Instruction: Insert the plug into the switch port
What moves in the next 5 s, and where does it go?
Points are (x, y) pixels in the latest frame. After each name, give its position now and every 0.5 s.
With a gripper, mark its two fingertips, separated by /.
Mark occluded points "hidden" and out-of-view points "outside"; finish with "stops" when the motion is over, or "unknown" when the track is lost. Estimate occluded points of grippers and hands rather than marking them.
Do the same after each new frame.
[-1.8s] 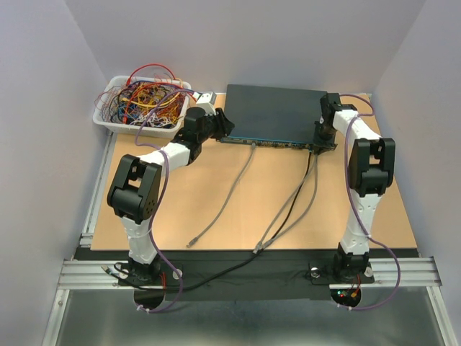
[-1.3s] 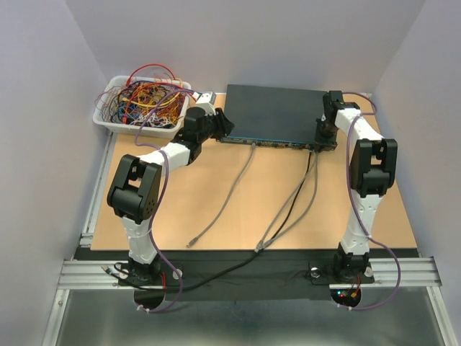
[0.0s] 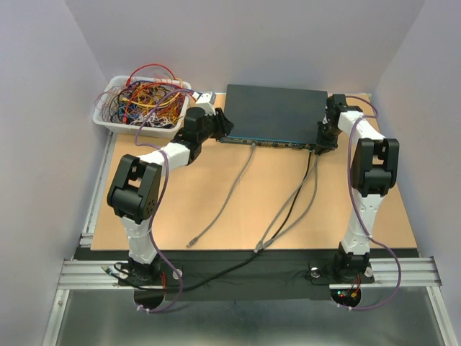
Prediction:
gray ethernet cable: (307, 209) (307, 209) (310, 207) (314, 205) stops
gray ethernet cable: (288, 200) (289, 199) (292, 198) (296, 196) stops
long black cable: (237, 266) (237, 266) (239, 265) (243, 263) (244, 261) stops
robot's left gripper: (226, 125)/(233, 125) (226, 126)/(233, 126) (224, 127)/(231, 127) (224, 131)/(230, 130) (222, 130)/(229, 129) (221, 129)/(227, 129) (218, 134)/(225, 134) (217, 129)/(224, 128) (214, 124)/(221, 124) (198, 134)/(208, 134) (183, 147)/(194, 148)
robot's right gripper: (315, 153)/(317, 153) (314, 152)/(316, 153) (319, 149)/(321, 149) (322, 146)/(324, 147) (323, 145)/(325, 145) (324, 144)/(326, 144) (324, 142)/(327, 142) (343, 50)/(354, 53) (337, 101)/(355, 105) (342, 139)/(359, 148) (341, 150)/(358, 161)

